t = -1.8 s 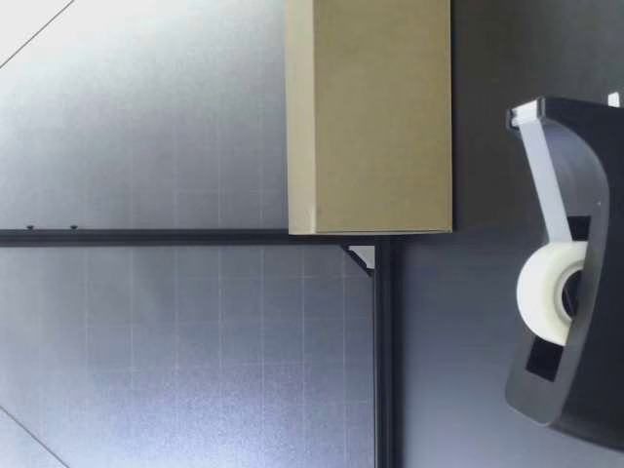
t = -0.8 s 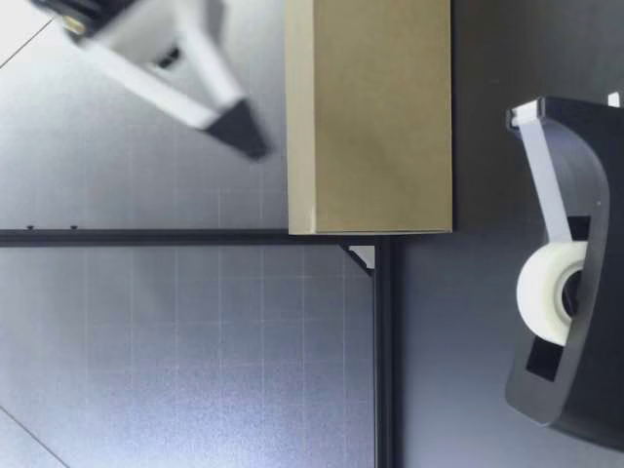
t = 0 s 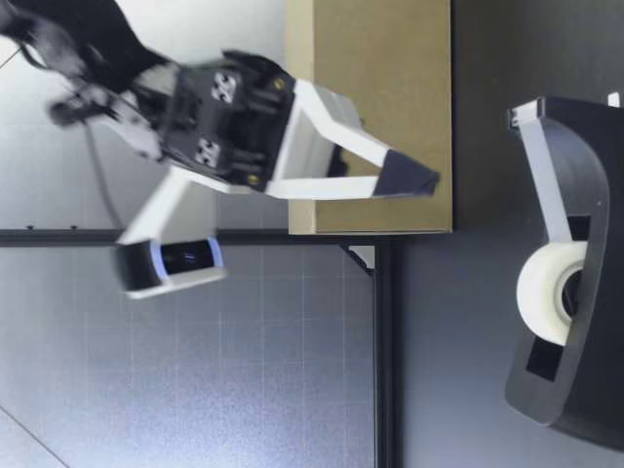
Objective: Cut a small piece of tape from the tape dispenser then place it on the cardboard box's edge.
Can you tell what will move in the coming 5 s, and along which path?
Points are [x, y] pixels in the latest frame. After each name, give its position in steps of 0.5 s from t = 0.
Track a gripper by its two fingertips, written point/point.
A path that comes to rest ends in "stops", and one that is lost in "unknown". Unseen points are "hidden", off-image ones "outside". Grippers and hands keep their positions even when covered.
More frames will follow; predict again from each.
small piece of translucent tape: [538, 158] [538, 158] [538, 158] [526, 151] [515, 145] [505, 102] [517, 57] [559, 45] [524, 66] [374, 136] [224, 207]
left gripper: [433, 185]/[437, 178] [485, 186]/[502, 183] [529, 173]/[532, 177] [524, 166]/[525, 170] [519, 160]/[519, 162] [511, 115]/[510, 117] [522, 67]/[522, 69] [565, 53]/[564, 55] [531, 73]/[530, 73] [380, 145]/[381, 143] [229, 216]/[231, 212]

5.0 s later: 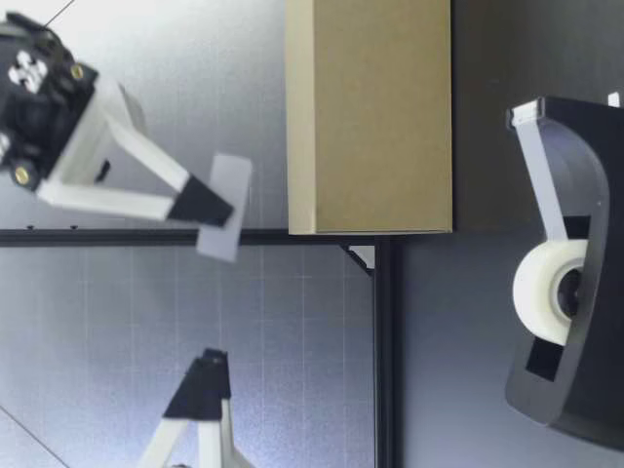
small piece of translucent tape: [224, 207] [225, 240] [226, 267] [227, 265] [231, 264] [255, 238] [276, 223] [288, 226] [306, 223] stops
left gripper: [229, 216]/[231, 212] [230, 251]/[232, 246] [231, 279]/[234, 274] [233, 278]/[236, 273] [247, 272]/[248, 264] [212, 223]/[216, 215] [181, 179]/[186, 174] [190, 168]/[193, 165] [247, 201]/[249, 198] [284, 216]/[287, 214] [300, 217]/[303, 214]
right gripper: [206, 360]/[217, 351] [217, 325]/[227, 321] [224, 296]/[232, 297] [224, 291]/[229, 294] [227, 290]/[231, 292] [249, 257]/[255, 258] [269, 234]/[275, 235] [282, 232]/[288, 234] [303, 231]/[308, 234] [307, 233]/[312, 235] [310, 233]/[315, 235]

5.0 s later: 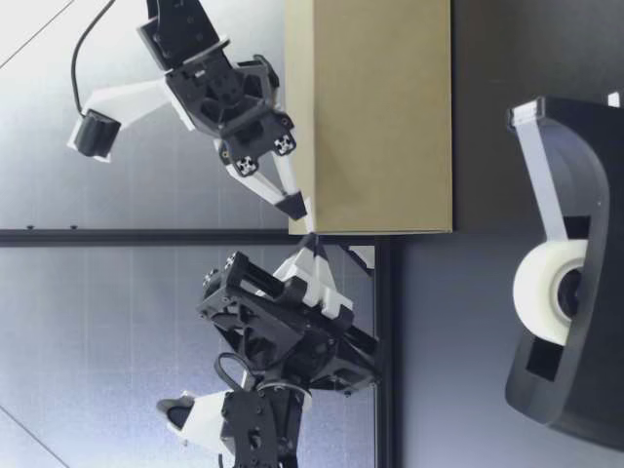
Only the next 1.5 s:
right gripper: [310, 233]/[315, 235] [308, 232]/[324, 241] [306, 230]/[333, 248] [304, 229]/[338, 252]

